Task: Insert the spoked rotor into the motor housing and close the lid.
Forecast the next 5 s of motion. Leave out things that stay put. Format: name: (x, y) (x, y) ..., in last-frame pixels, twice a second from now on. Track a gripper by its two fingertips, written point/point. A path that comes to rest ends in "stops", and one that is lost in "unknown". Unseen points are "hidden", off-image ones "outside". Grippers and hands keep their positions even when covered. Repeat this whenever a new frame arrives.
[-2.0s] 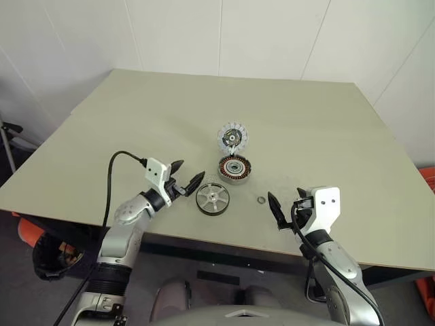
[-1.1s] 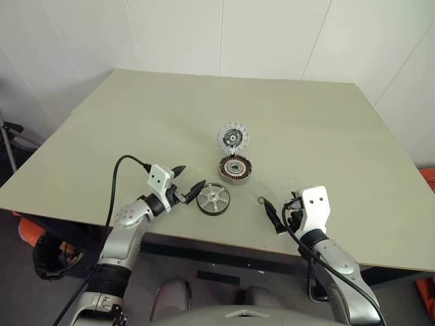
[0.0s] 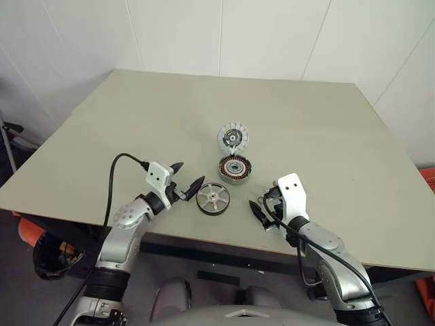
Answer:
small metal ring: (261, 200) (262, 200) (259, 188) (249, 168) (237, 163) hidden (235, 166) stops
right gripper: (249, 200)/(274, 190) (257, 198)/(265, 196) (256, 186)/(261, 185) (247, 167)/(251, 165) (235, 162)/(240, 160) (231, 164)/(236, 163) (227, 166)/(240, 161) (232, 155)/(239, 152) (231, 162)/(236, 160) stops

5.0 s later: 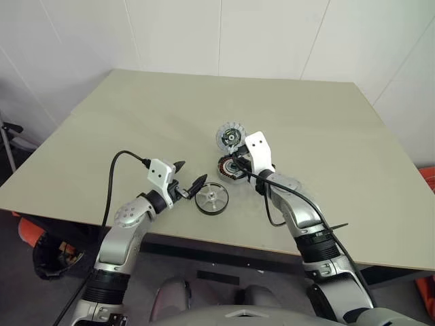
left gripper: (186, 161)/(207, 174) (185, 164)/(206, 178) (184, 165)/(205, 178) stops
right gripper: (232, 160)/(236, 158) (230, 163)/(234, 161) (227, 162)/(231, 160) (227, 162)/(231, 160) (226, 163)/(230, 161) (226, 157)/(231, 155) (227, 160)/(231, 158) (227, 162)/(231, 160) (230, 144)/(233, 142) (231, 152)/(235, 151) (231, 164)/(234, 162)

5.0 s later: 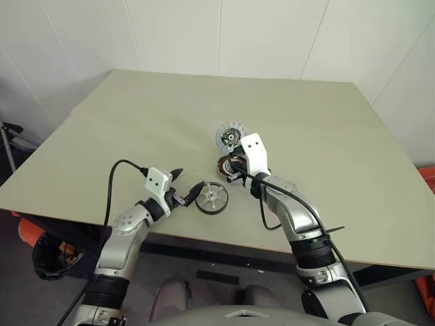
spoked rotor: (213, 199) (213, 199) (214, 198) (214, 198) (214, 198) (214, 198) (214, 198) (215, 194) (223, 172) (233, 162) (237, 161)
left gripper: (184, 168)/(205, 181) (184, 168)/(205, 181) (184, 170)/(205, 183) (181, 192)/(196, 194) (199, 200)/(206, 194) (203, 196)/(209, 190) (205, 203)/(212, 197) (206, 202)/(212, 197) (214, 181)/(218, 176) (225, 169)/(229, 165) (231, 167)/(235, 162)
right gripper: (231, 164)/(234, 162) (230, 164)/(232, 163) (249, 175)/(251, 173) (248, 177)/(249, 175) (252, 177)/(254, 175) (255, 176)/(257, 174) (255, 174)/(257, 172) (256, 174)/(258, 172) (254, 177)/(255, 176) stops

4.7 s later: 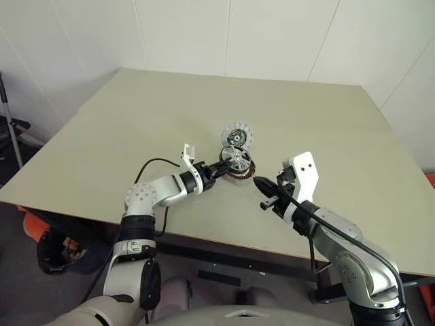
left gripper: (228, 167)/(232, 162) (232, 167)/(237, 161) (236, 167)/(242, 160) (230, 169)/(240, 153) (220, 159)/(226, 147) (215, 154)/(217, 151) (218, 170)/(219, 168) (220, 177)/(220, 175) (221, 183)/(222, 181) stops
right gripper: (253, 179)/(255, 177) (253, 178)/(255, 176) (252, 177)/(254, 175) (252, 176)/(254, 175) (253, 172)/(255, 170) (248, 163)/(250, 161) (238, 162)/(241, 158) (239, 170)/(243, 164) (240, 178)/(245, 169) (238, 189)/(245, 162) (241, 193)/(247, 162)

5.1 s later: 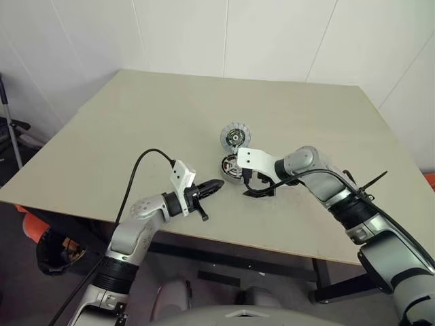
spoked rotor: (237, 167) (237, 167) (237, 167) (237, 167) (237, 167) (237, 167) (240, 166) (250, 169) (259, 168) (254, 175) (250, 181)
motor housing with copper coils: (237, 169) (237, 169) (237, 169) (237, 169) (237, 169) (237, 169) (240, 169) (250, 173) (259, 172) (254, 178) (250, 184)
round lid with circuit board: (236, 137) (236, 137) (236, 137) (236, 137) (236, 137) (236, 137) (245, 136) (266, 142) (287, 149) (288, 162) (285, 169)
right gripper: (243, 194)/(248, 162) (243, 193)/(247, 162) (240, 183)/(244, 165) (240, 190)/(244, 165) (239, 196)/(245, 165) (239, 181)/(243, 166) (239, 175)/(242, 168) (245, 179)/(247, 170) (251, 177)/(254, 169) (249, 173)/(252, 169) (259, 154)/(269, 150)

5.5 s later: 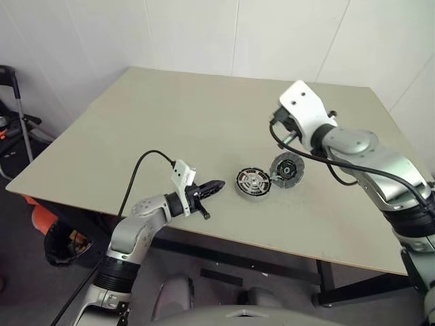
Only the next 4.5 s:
round lid with circuit board: (287, 170) (285, 170) (273, 168) (258, 174) (246, 180) (248, 182) stops
right gripper: (280, 124)/(302, 117) (288, 166)/(314, 153) (274, 167)/(282, 162) (254, 165)/(259, 163) (240, 158)/(246, 155) (244, 150)/(254, 142) (241, 178)/(256, 161) (241, 182)/(251, 165) (241, 179)/(249, 167) (242, 176)/(246, 168)

